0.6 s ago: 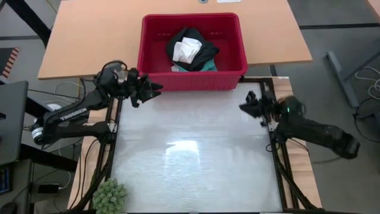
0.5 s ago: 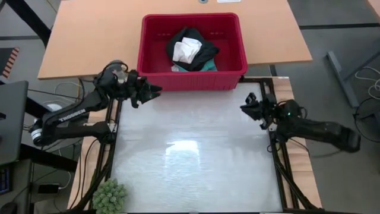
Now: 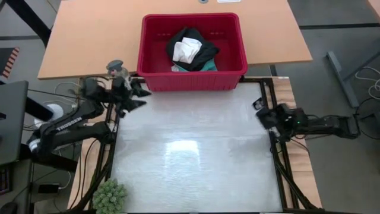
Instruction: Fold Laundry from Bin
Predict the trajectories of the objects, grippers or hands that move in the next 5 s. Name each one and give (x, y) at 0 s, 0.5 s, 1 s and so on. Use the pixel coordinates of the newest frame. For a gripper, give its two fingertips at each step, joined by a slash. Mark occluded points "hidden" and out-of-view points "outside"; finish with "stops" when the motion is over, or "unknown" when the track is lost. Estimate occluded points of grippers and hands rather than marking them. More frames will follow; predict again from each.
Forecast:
robot's left gripper: (151, 95)/(147, 103) (137, 91)/(134, 97) (144, 105)/(141, 113) (152, 115)/(151, 121) (152, 117)/(150, 124) (153, 123)/(152, 128) stops
robot's right gripper: (254, 118)/(252, 115) (283, 110)/(281, 107) (265, 107)/(264, 104) (261, 113)/(260, 110) (254, 116)/(253, 113) (246, 112)/(245, 111) (246, 102)/(246, 102) stops

